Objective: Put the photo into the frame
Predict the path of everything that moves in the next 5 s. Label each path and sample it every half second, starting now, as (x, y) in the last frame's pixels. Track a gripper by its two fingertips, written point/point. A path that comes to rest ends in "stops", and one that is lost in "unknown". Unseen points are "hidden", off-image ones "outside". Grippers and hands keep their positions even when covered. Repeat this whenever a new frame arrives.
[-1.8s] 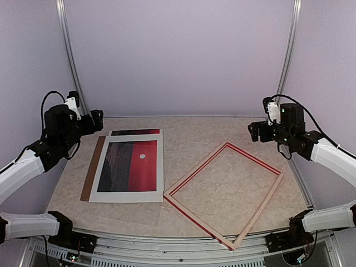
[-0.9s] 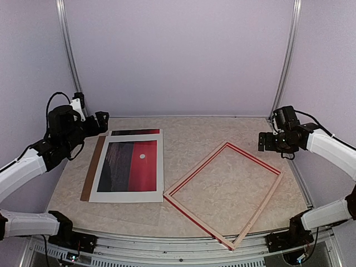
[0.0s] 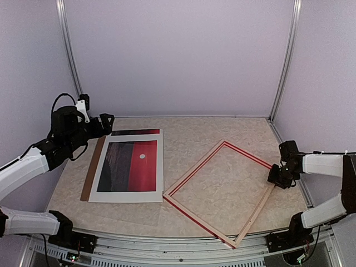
red wooden picture frame: (225, 185) (224, 168) (217, 162) (216, 162) (216, 162) (216, 162) (216, 162) (221, 159) stops
clear plastic sheet: (127, 179) (127, 179) (127, 179) (127, 179) (127, 179) (128, 179) (131, 178) (136, 176) stops
robot's left gripper: (94, 121)/(113, 117) (98, 122)/(118, 118) (101, 140)/(121, 136) (98, 161)/(117, 155) (94, 180)/(112, 172) (87, 185)/(104, 175) (95, 188)/(110, 179) (100, 186)/(113, 178) (101, 179)/(116, 172) (101, 175)/(116, 169) (102, 173)/(117, 167)
robot's right gripper: (269, 179)/(276, 183) (257, 150)/(260, 150) (239, 139)/(245, 139) (208, 135)/(225, 133) (158, 188)/(173, 184) (155, 196)/(170, 193) (156, 189)/(172, 188) (163, 175)/(179, 176) (166, 167)/(180, 170) (164, 166)/(177, 170) (164, 165)/(176, 170)

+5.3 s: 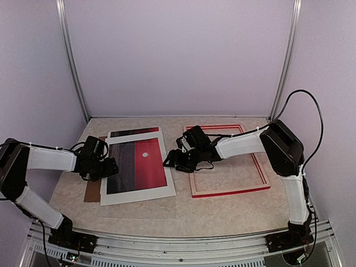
clear plastic sheet: (136, 176) (138, 175) (138, 175) (139, 175) (139, 175) (140, 173) (141, 169) (144, 163) (153, 152) (167, 138) (170, 129)
robot's left gripper: (103, 175)/(118, 169) (106, 174)/(121, 169) (106, 174)/(121, 169) (107, 174)/(121, 169) (107, 174)/(121, 169) (107, 174)/(121, 169) (107, 175)/(122, 170) (106, 168)/(121, 162) (110, 152)/(124, 145) (118, 145)/(130, 139) (127, 146)/(136, 141)
robot's right gripper: (164, 165)/(176, 170) (164, 165)/(175, 170) (167, 166)/(174, 171) (169, 167)/(176, 171) (168, 166)/(175, 170) (167, 164)/(172, 167) (163, 160)/(165, 162) (165, 159)/(165, 159) (177, 127)/(177, 127) (183, 120)/(183, 120) (185, 112)/(185, 112)

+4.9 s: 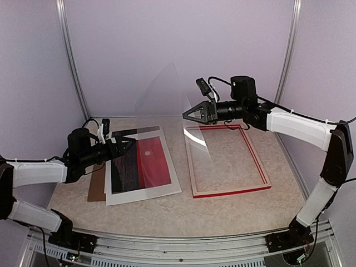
clear plastic sheet: (168, 129) (174, 131) (180, 132) (181, 126) (178, 112) (178, 110) (178, 112) (175, 117) (174, 122) (173, 122) (170, 123)
robot's left gripper: (125, 146)/(135, 141) (127, 146)/(137, 141) (128, 150)/(140, 147) (135, 147)/(147, 146) (144, 137)/(153, 139) (152, 132)/(156, 134) (146, 122)/(147, 123) (144, 120)/(145, 121) (144, 121)/(144, 121) stops
robot's right gripper: (184, 116)/(184, 116) (203, 110)/(203, 110) (212, 118)/(212, 118) (203, 107)/(203, 107) (204, 90)/(204, 90) (205, 90)/(205, 90) (212, 92)/(212, 92) (211, 102)/(211, 103) (210, 112)/(210, 112) (211, 109)/(211, 109) (212, 114)/(216, 118)

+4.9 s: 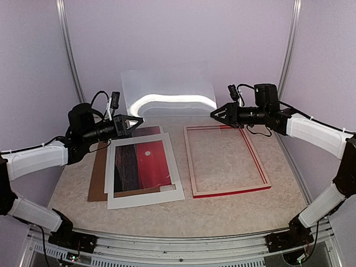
red wooden picture frame: (223, 159) (223, 159) (223, 159) (221, 161) (215, 169) (212, 174) stops
clear plastic sheet: (173, 122) (146, 125) (134, 109) (127, 108) (126, 106) (134, 107) (161, 119) (203, 142) (232, 151) (244, 149) (225, 171)
robot's left gripper: (142, 120)/(142, 120) (135, 110)/(135, 110) (115, 92)/(115, 92) (110, 90)/(110, 90) (110, 90)/(110, 90) (118, 92)/(118, 92) (148, 99)/(148, 99) (198, 132)/(198, 132) (221, 135)/(221, 135) (229, 130)/(229, 130) (212, 151)/(212, 151)
robot's right gripper: (212, 114)/(216, 118) (216, 131)/(227, 135) (191, 177)/(204, 175) (180, 195)/(193, 191) (169, 207)/(183, 202) (170, 201)/(184, 196) (233, 159)/(248, 160) (267, 152)/(281, 155) (268, 152)/(282, 155) (273, 151)/(287, 154) (274, 150)/(288, 154)

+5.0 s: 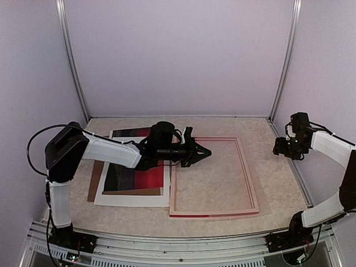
clear plastic sheet: (224, 172) (216, 175) (214, 175) stops
robot's left gripper: (210, 154)/(210, 154) (199, 163)/(199, 163) (196, 163)/(196, 163) (191, 160)/(191, 160) (192, 159)/(192, 159) (191, 159)/(191, 159) (188, 158)/(188, 158) (189, 159)/(189, 159) (190, 159)/(190, 159) (190, 160)/(190, 160) (187, 162)/(192, 161)
robot's right gripper: (274, 150)/(288, 154) (271, 151)/(284, 155) (266, 153)/(279, 155) (262, 154)/(275, 156) (260, 155)/(273, 157) (259, 156)/(272, 157) (258, 156)/(271, 158) (257, 157)/(270, 158) (248, 161)/(261, 162) (231, 165)/(244, 165) (226, 161)/(239, 160)

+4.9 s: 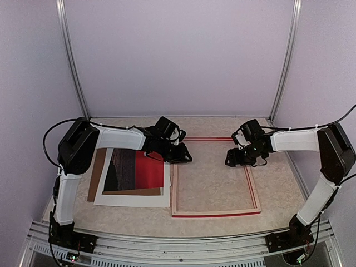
robot's left gripper: (187, 161)/(192, 161) (184, 163)/(193, 161) (178, 161)/(192, 159) (173, 160)/(190, 159) (167, 151)/(184, 150) (174, 151)/(190, 151) (181, 146)/(197, 147) (181, 148)/(197, 150) (178, 150)/(195, 153) (176, 139)/(193, 141) (179, 135)/(195, 136)
robot's right gripper: (225, 163)/(238, 162) (229, 150)/(243, 149) (227, 149)/(240, 148) (211, 163)/(223, 161) (211, 167)/(223, 165) (215, 159)/(228, 157) (219, 156)/(233, 154) (221, 156)/(235, 154) (224, 155)/(237, 154) (226, 153)/(240, 153) (227, 154)/(243, 153)

